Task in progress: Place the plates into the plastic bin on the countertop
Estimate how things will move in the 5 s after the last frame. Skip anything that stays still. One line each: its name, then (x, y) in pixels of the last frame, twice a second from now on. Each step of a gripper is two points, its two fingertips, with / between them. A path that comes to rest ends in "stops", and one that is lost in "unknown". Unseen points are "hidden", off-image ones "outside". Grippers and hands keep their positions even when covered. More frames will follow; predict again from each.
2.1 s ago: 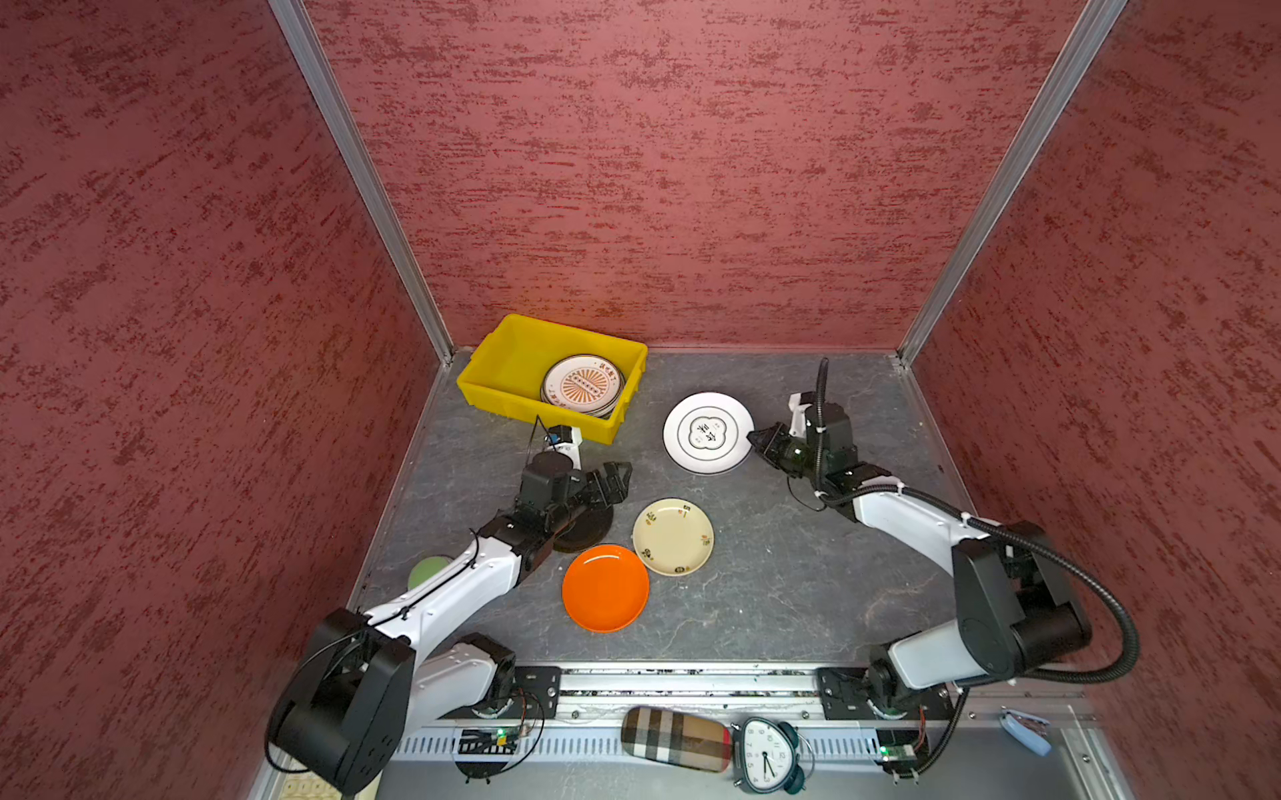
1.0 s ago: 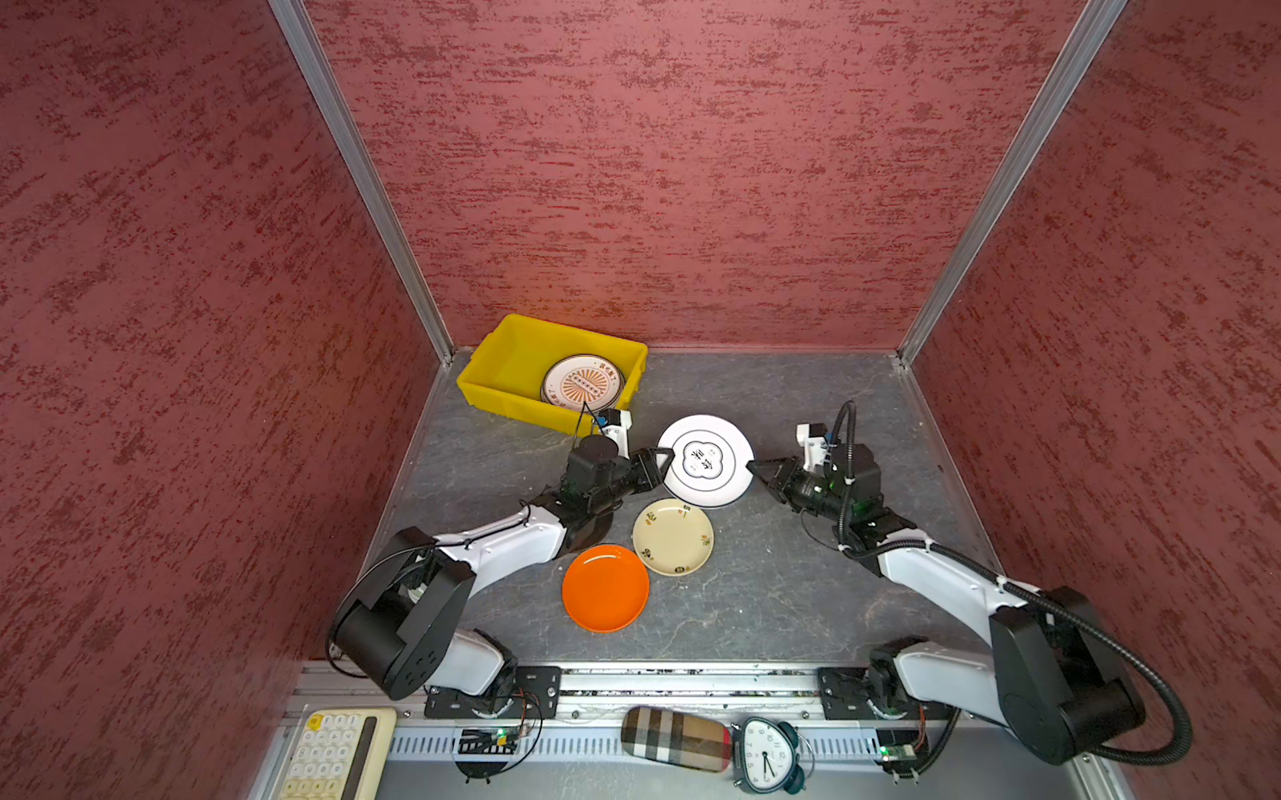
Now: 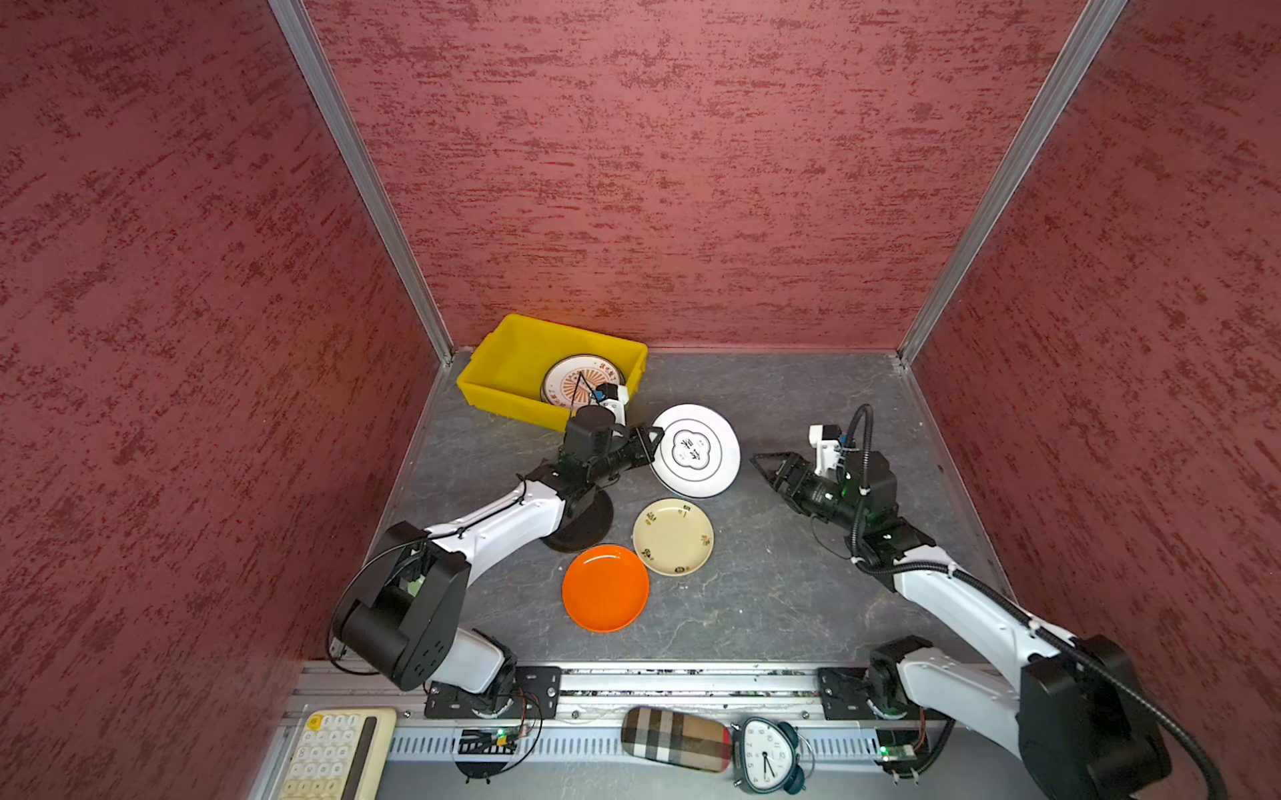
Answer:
white plate with black outline: (695, 450) (665, 417) (632, 383) (598, 360) (588, 368) (584, 372) (581, 374) (576, 380) stops
robot's left gripper: (661, 433)/(662, 432) (631, 401)/(632, 401) (591, 359)/(593, 358) (566, 351)/(568, 350) (559, 359)/(561, 358) (555, 363)/(557, 362) (549, 367)/(550, 365) (536, 373)/(548, 363) (528, 364)/(561, 345) (552, 354)/(596, 342) (527, 430)/(573, 416)
robot's right gripper: (751, 457)/(765, 472) (772, 453)/(790, 469) (777, 457)/(796, 472) (781, 451)/(798, 461) (781, 448)/(798, 457) (781, 449)/(798, 459) (781, 453)/(799, 463) (781, 453)/(799, 464) (783, 455)/(801, 466) (773, 464)/(793, 477) (742, 492)/(761, 507)

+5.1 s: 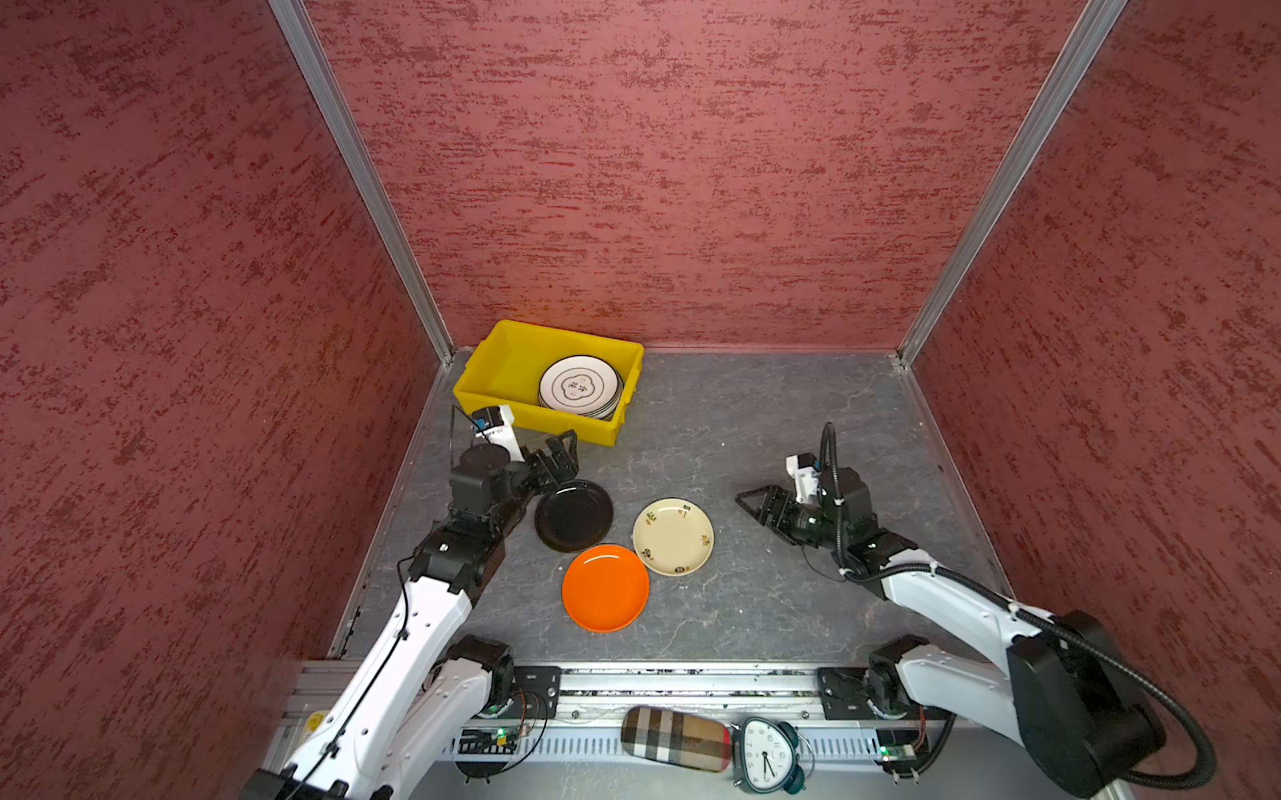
cream floral plate: (673, 536) (673, 536) (673, 536) (675, 526) (687, 508) (700, 489) (704, 481) (703, 478) (703, 481) (695, 462) (634, 410)
robot's left gripper: (529, 449)/(574, 434) (555, 489)/(591, 472) (567, 483)/(599, 466) (570, 482)/(601, 465) (569, 483)/(600, 465) (574, 481)/(604, 464) (625, 483)/(648, 475) (656, 478)/(670, 474) (667, 478)/(668, 477) (662, 462)/(663, 461) (602, 417)/(603, 416)
robot's right gripper: (736, 498)/(754, 512) (713, 532)/(728, 542) (705, 536)/(713, 541) (711, 529)/(712, 530) (722, 516)/(723, 516) (739, 502)/(740, 502) (746, 489)/(747, 490) (742, 486)/(743, 487) (739, 487)/(741, 488) (731, 465)/(761, 483) (732, 443)/(766, 461)

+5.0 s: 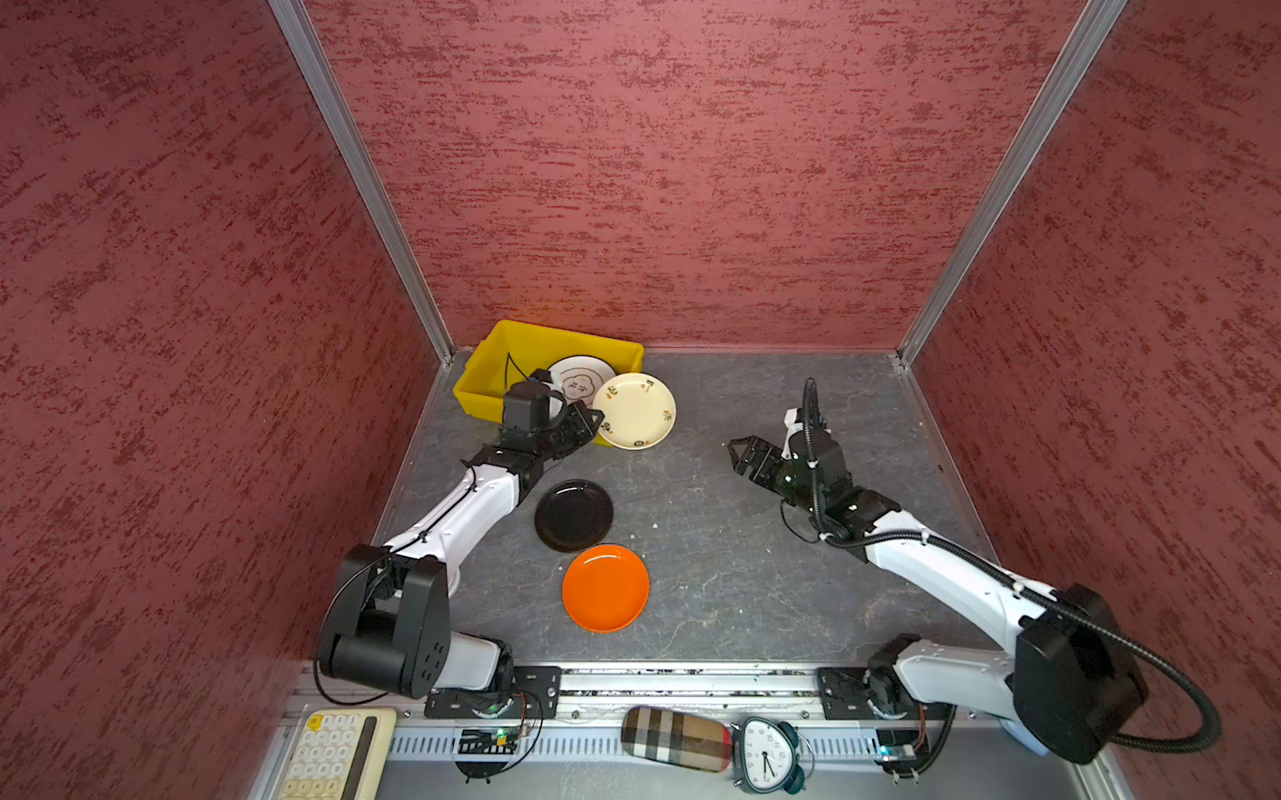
cream floral plate: (634, 410) (578, 374) stops
robot's left gripper: (602, 417)/(603, 416) (544, 383)/(546, 382) (540, 385)/(542, 384) (542, 383)/(547, 381) (528, 382)/(565, 364) (523, 386)/(568, 369) (509, 482)/(555, 461) (541, 546)/(575, 524) (553, 570)/(581, 550) (560, 578)/(580, 563) (573, 578)/(584, 570)

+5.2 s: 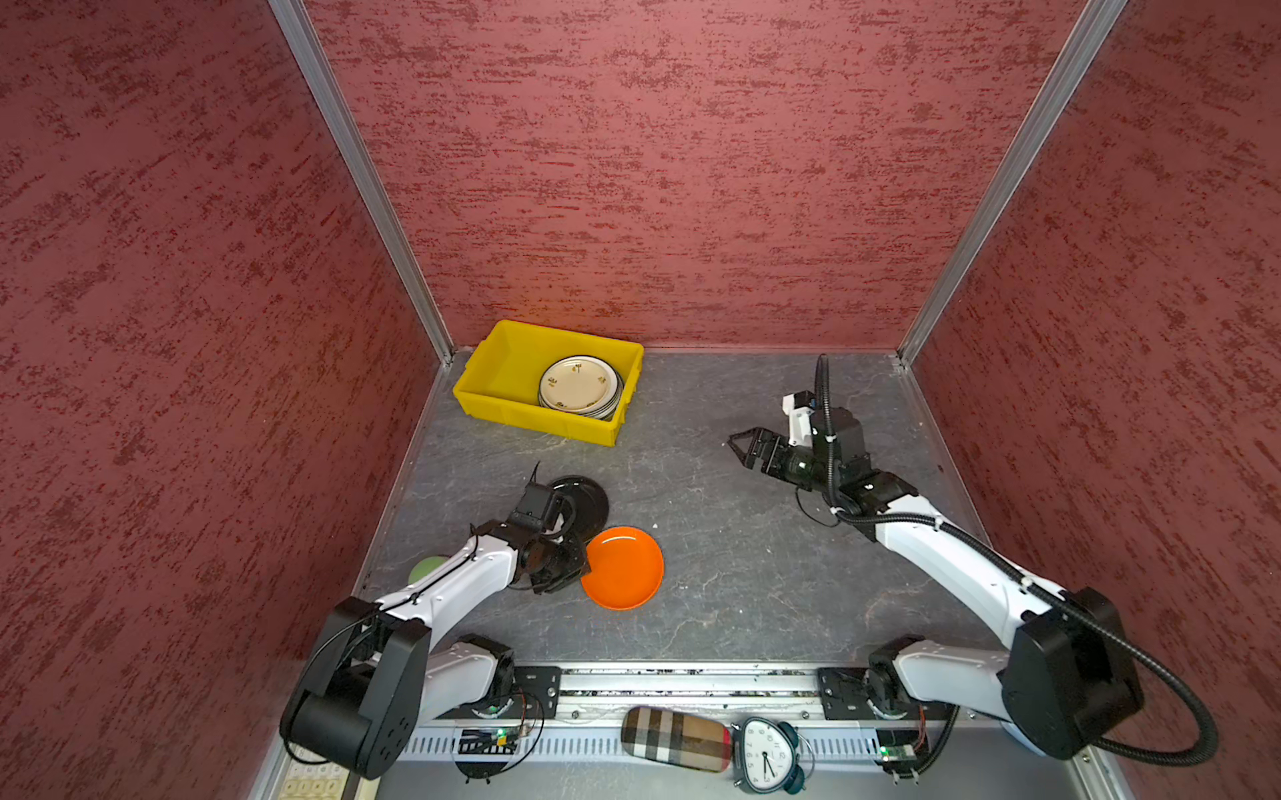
orange plate: (622, 568) (637, 544) (654, 514) (679, 467) (685, 429) (624, 390) (570, 366) (568, 371) (569, 375) (575, 378) (580, 380)
robot's left gripper: (583, 575)/(590, 571) (604, 553)/(607, 552) (617, 528)/(619, 527) (646, 476)/(647, 475) (658, 436)/(660, 435) (593, 403)/(594, 402) (544, 384)/(546, 383) (538, 385)/(539, 383) (549, 386)/(554, 383) (543, 380)/(562, 366) (543, 395)/(572, 377)
robot's right gripper: (731, 439)/(764, 452) (733, 439)/(766, 452) (735, 440)/(767, 455) (743, 450)/(775, 465) (745, 448)/(777, 464) (746, 450)/(778, 466) (745, 453)/(778, 469) (746, 454)/(778, 470) (747, 453)/(779, 470) (751, 453)/(783, 471) (758, 457)/(790, 474)

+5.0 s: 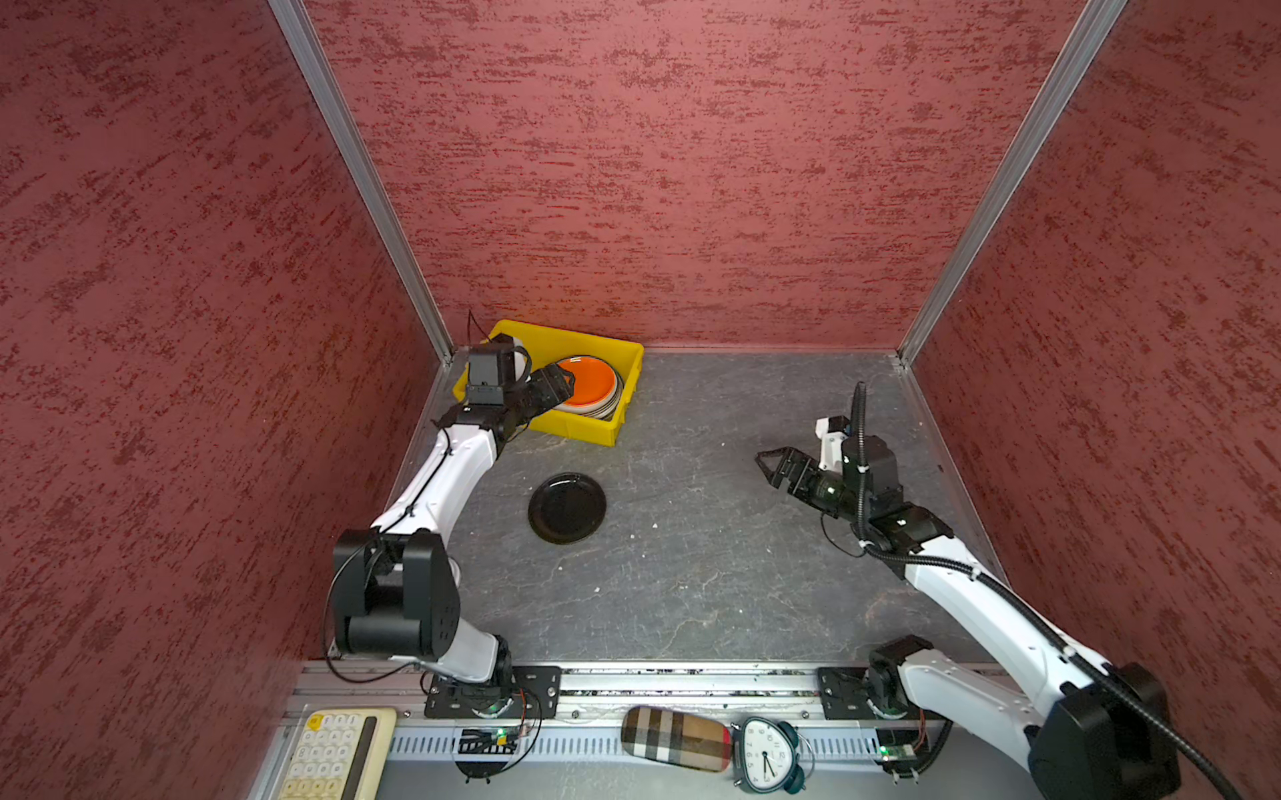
black plate: (566, 508) (566, 508) (567, 508) (569, 507) (570, 506) (577, 503) (585, 499) (592, 487) (598, 467) (588, 400) (576, 381)
robot's left gripper: (543, 395)/(572, 377) (534, 466)/(569, 443) (532, 513)/(567, 485) (532, 526)/(565, 496) (536, 527)/(560, 501) (546, 518)/(555, 510) (553, 518)/(556, 516) (558, 509)/(559, 508) (566, 483)/(567, 482) (556, 412)/(557, 411) (532, 376)/(533, 375)

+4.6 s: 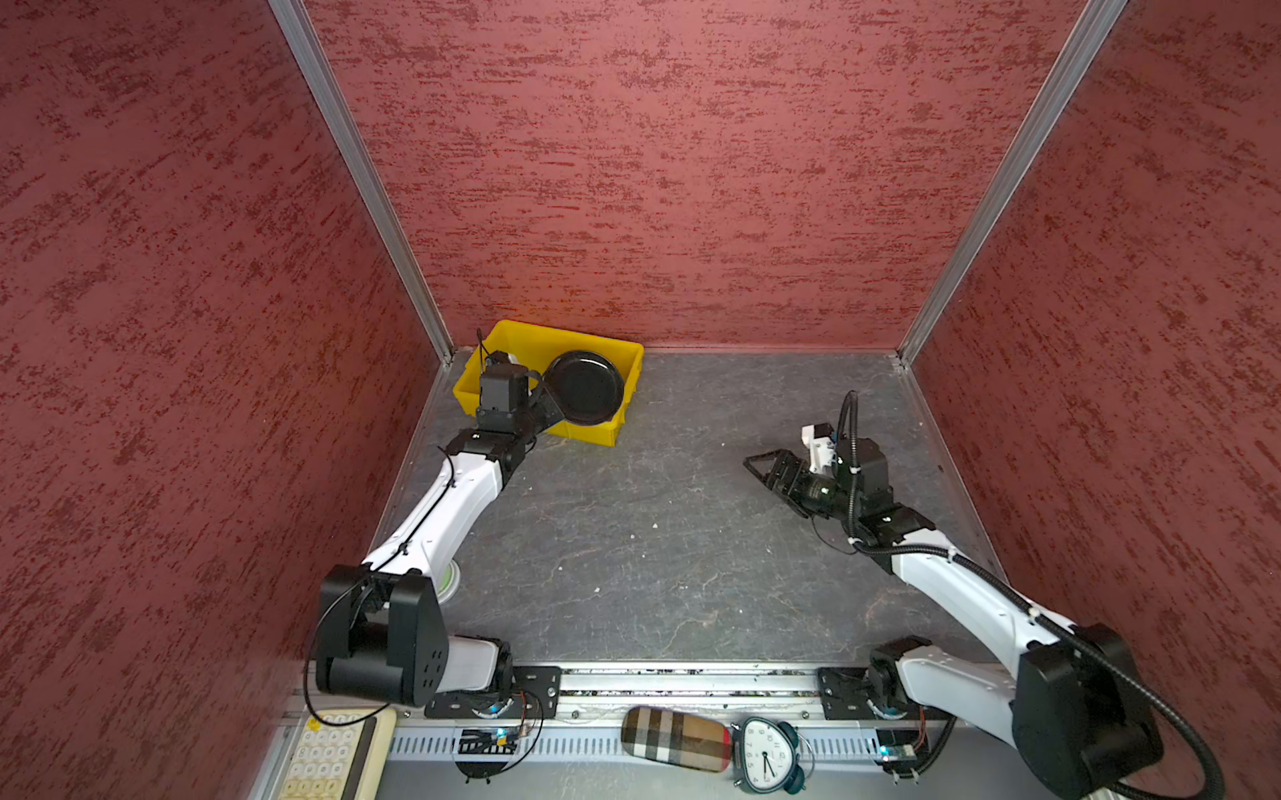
robot's left gripper: (549, 399)/(550, 398) (535, 373)/(537, 372) (544, 386)/(549, 382) (541, 389)/(576, 371) (506, 415)/(550, 398) (479, 454)/(524, 435) (496, 471)/(544, 467) (490, 467)/(538, 462) (494, 453)/(542, 449) stops
robot's right gripper: (746, 461)/(769, 482) (756, 459)/(781, 477) (758, 463)/(784, 482) (761, 463)/(788, 483) (784, 447)/(819, 467) (813, 453)/(855, 471) (868, 461)/(918, 487) (888, 481)/(938, 512) (890, 471)/(940, 503) (865, 446)/(914, 471) (852, 447)/(902, 463)

